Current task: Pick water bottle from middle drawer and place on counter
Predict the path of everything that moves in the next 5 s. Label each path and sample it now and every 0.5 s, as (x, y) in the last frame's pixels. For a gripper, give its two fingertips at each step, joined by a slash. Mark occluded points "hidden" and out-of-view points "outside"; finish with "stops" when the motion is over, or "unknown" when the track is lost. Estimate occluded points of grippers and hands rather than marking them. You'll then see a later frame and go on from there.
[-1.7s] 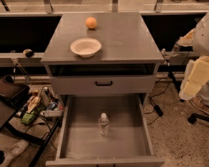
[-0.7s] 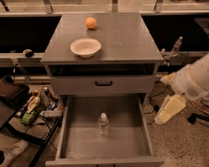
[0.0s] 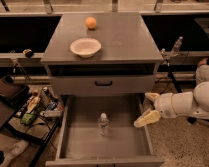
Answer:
clear plastic water bottle: (104, 124) (104, 124) (104, 124) (104, 124) (104, 124) (104, 124) (104, 124) (103, 124) (102, 123) (111, 120) (131, 115)
white robot gripper with yellow fingers: (135, 125)/(145, 94) (131, 125)/(141, 95) (122, 125)/(132, 95) (114, 126)/(123, 96) (109, 131)/(117, 102) (105, 134)/(111, 105) (101, 138)/(105, 108) (95, 131)/(96, 114) (94, 127)/(95, 116) (102, 123)/(104, 114) (121, 116)/(124, 107)

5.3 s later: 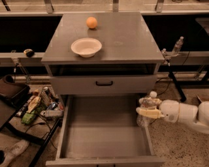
clear plastic water bottle: (147, 110) (166, 84) (173, 73) (174, 64) (173, 45) (173, 27) (175, 16) (171, 13) (157, 8) (145, 7) (136, 13)
white robot gripper with yellow fingers: (137, 110)/(139, 101) (154, 84)/(157, 76) (160, 73)/(163, 65) (162, 64)/(165, 57) (161, 44)/(165, 38) (161, 24)/(164, 20) (163, 13)/(167, 9) (160, 9)/(163, 6) (147, 3)/(152, 2) (136, 2)/(142, 1) (127, 8)/(134, 6)

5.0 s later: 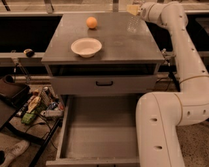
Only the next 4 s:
clear plastic water bottle: (136, 13) (134, 15) (132, 18) stops
white robot gripper with yellow fingers: (127, 8)/(134, 6) (125, 11)/(131, 8) (122, 15)/(129, 12) (122, 15)/(129, 12) (121, 15)/(130, 12) (120, 16)/(131, 11) (115, 19)/(138, 8) (122, 14)/(145, 5) (130, 10)/(153, 1)

